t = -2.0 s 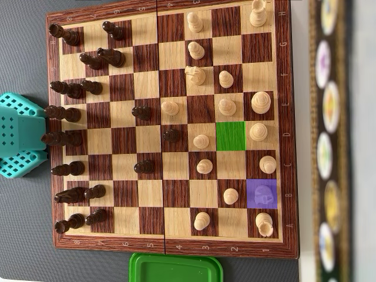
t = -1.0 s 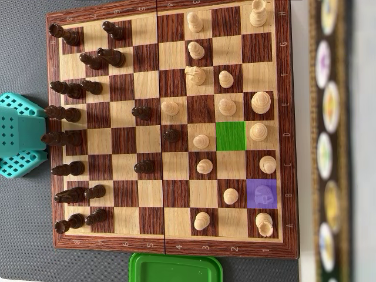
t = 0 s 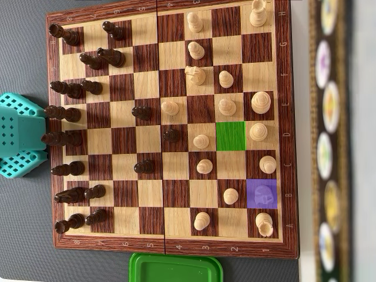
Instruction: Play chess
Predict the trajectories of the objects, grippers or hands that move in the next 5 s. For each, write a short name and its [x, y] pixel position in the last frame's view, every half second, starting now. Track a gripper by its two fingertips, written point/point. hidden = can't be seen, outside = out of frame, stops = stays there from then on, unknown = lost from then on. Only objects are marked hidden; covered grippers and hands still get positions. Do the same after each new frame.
teal robot gripper: outside outside outside outside [45, 113]/[41, 159] [70, 115]/[71, 159] [99, 124]/[101, 165] [156, 148]/[154, 186] [195, 167]/[190, 204] [221, 177]/[215, 211] [235, 179]/[230, 211]

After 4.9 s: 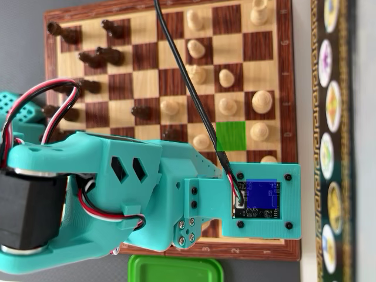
teal robot gripper: [231, 179]/[226, 211] [249, 179]/[245, 210] [257, 179]/[253, 209] [264, 185]/[259, 213] [267, 188]/[263, 215] [267, 186]/[263, 211] [266, 186]/[264, 206] [266, 188]/[264, 203] [267, 192]/[265, 206] [264, 195]/[262, 209] [257, 194]/[254, 209]

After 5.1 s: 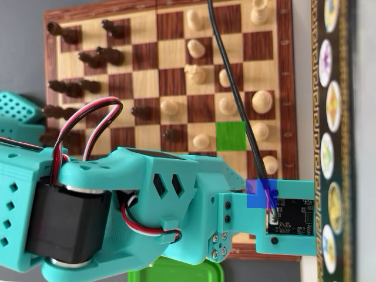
teal robot gripper: [256, 194]/[253, 209] [251, 194]/[248, 209] [248, 193]/[246, 208] [235, 175]/[233, 192] [232, 155]/[230, 176] [228, 142]/[227, 165] [226, 127]/[226, 145] [226, 122]/[226, 138] [229, 127]/[230, 142] stops

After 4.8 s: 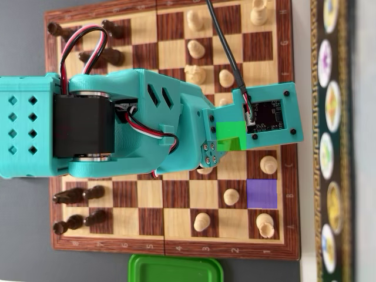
teal robot gripper: [226, 128]/[227, 143] [226, 128]/[227, 143] [226, 126]/[229, 148] [231, 124]/[233, 150] [233, 122]/[236, 151] [227, 118]/[232, 151] [203, 115]/[207, 148] [174, 112]/[177, 144] [145, 109]/[147, 140] [107, 91]/[111, 125] outside

